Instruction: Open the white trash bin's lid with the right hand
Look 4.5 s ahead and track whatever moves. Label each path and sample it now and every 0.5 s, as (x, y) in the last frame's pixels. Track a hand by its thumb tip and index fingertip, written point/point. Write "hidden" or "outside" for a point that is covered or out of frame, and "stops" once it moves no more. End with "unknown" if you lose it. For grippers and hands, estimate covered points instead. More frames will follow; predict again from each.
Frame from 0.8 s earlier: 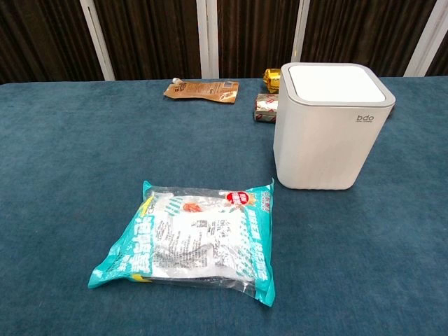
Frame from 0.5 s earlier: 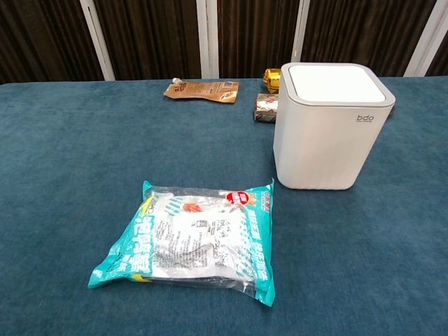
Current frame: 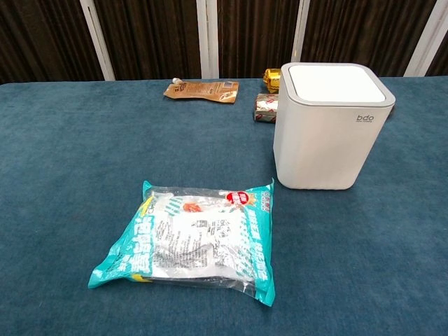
white trash bin lid: (336, 83) (336, 83) (336, 83) (336, 83) (336, 83) (337, 84) (336, 70) (332, 44) stops
black and white robot hand: outside outside outside (447, 88)/(375, 52) (414, 94)/(350, 70) (399, 104)/(341, 87) (407, 91)/(362, 68) (430, 50)/(404, 8) outside outside

